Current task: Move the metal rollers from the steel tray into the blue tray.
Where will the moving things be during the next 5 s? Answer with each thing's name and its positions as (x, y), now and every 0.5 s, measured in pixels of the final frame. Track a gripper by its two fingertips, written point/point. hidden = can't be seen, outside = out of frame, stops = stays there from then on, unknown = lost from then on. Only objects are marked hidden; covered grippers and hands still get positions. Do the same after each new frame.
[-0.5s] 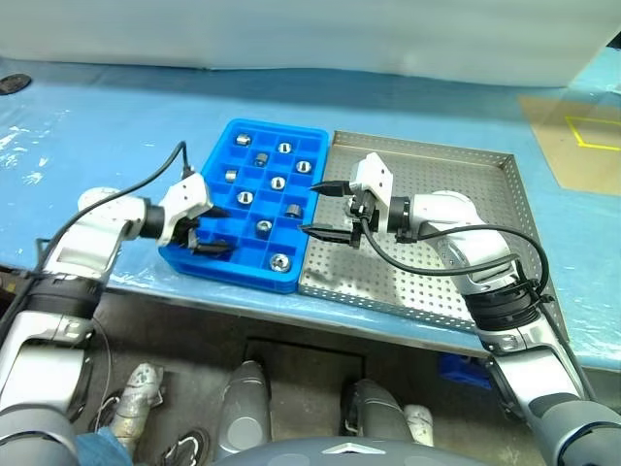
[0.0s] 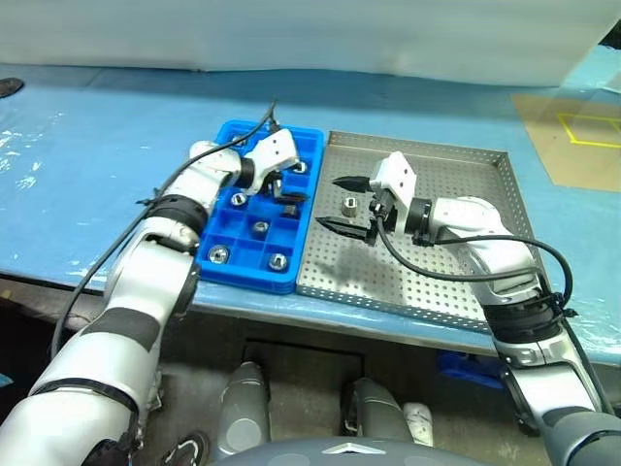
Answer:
silver metal roller: (349, 207) (341, 210) (333, 213) (327, 216) (317, 212) (322, 184) (258, 178) (206, 212) (191, 211) (180, 208) (185, 202)
left gripper: (302, 185)/(310, 198) (313, 194)/(320, 206) (324, 202)/(330, 213) (333, 209)/(338, 219) (324, 207)/(324, 219) (334, 178)/(338, 192) (274, 166)/(278, 186) (222, 199)/(226, 219) (206, 196)/(212, 216) (191, 194)/(201, 211) (199, 188)/(208, 205)
right gripper: (331, 182)/(315, 218) (348, 188)/(329, 223) (366, 195)/(342, 227) (380, 200)/(353, 229) (380, 196)/(352, 226) (376, 185)/(348, 216) (347, 178)/(325, 213) (298, 184)/(287, 223) (291, 189)/(281, 229) (304, 192)/(294, 232) (307, 192)/(295, 232)

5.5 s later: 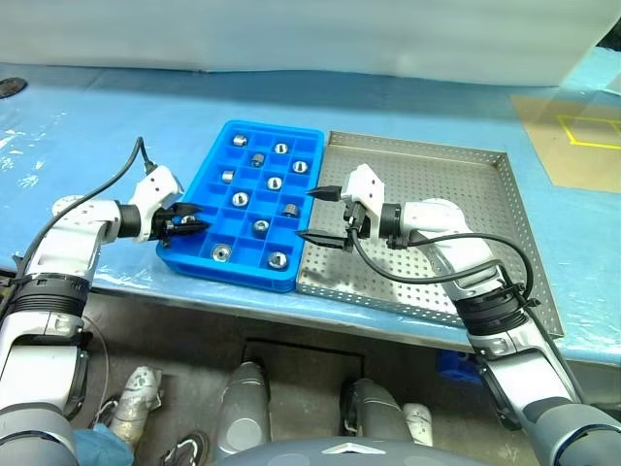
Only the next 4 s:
left gripper: (204, 209)/(212, 225) (197, 192)/(212, 211) (204, 151)/(218, 171) (237, 143)/(250, 166) (276, 152)/(289, 176) (308, 165)/(323, 186) stops
right gripper: (306, 192)/(295, 232) (307, 194)/(296, 234) (308, 193)/(295, 232) (321, 188)/(307, 225) (346, 180)/(328, 216) (369, 174)/(348, 209) (370, 172)/(349, 206) stops

